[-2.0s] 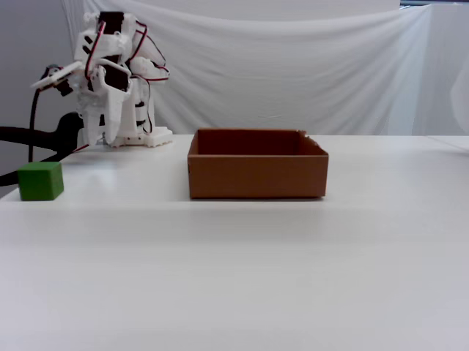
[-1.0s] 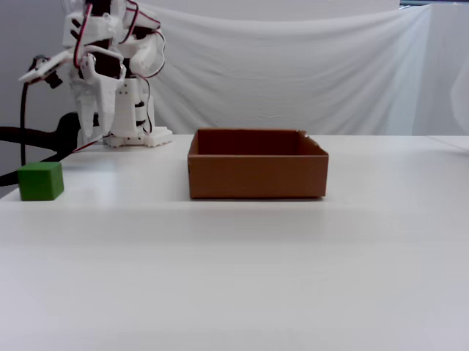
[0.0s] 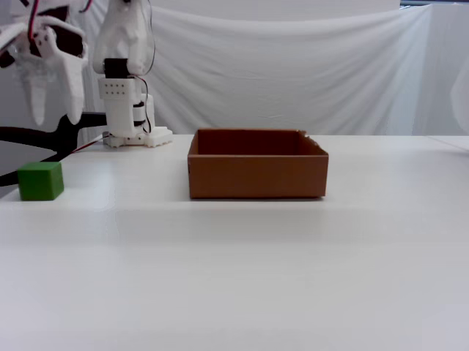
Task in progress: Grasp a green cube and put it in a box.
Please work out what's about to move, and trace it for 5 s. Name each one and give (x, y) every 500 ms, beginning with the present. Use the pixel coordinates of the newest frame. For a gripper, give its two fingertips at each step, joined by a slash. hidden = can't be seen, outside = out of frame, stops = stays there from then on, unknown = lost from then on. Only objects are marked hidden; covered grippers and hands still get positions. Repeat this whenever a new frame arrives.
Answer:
green cube: (41, 181) (41, 181) (41, 181) (42, 181) (45, 181) (51, 178) (115, 167) (179, 155) (243, 143) (244, 154) (245, 159)
gripper: (40, 124)/(75, 124) (33, 141)/(71, 142) (25, 159)/(67, 161) (25, 173)/(67, 179) (32, 178)/(67, 187) (39, 175)/(73, 184) (101, 165)/(135, 171) (162, 155)/(198, 159) (224, 146)/(260, 147) (226, 154)/(262, 155) (226, 152)/(262, 154)

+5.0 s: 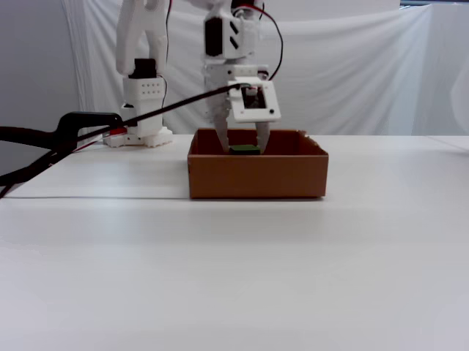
gripper: (226, 152)/(262, 154) (95, 64)/(123, 57) (96, 122)/(111, 120) (87, 146)/(98, 142) stops

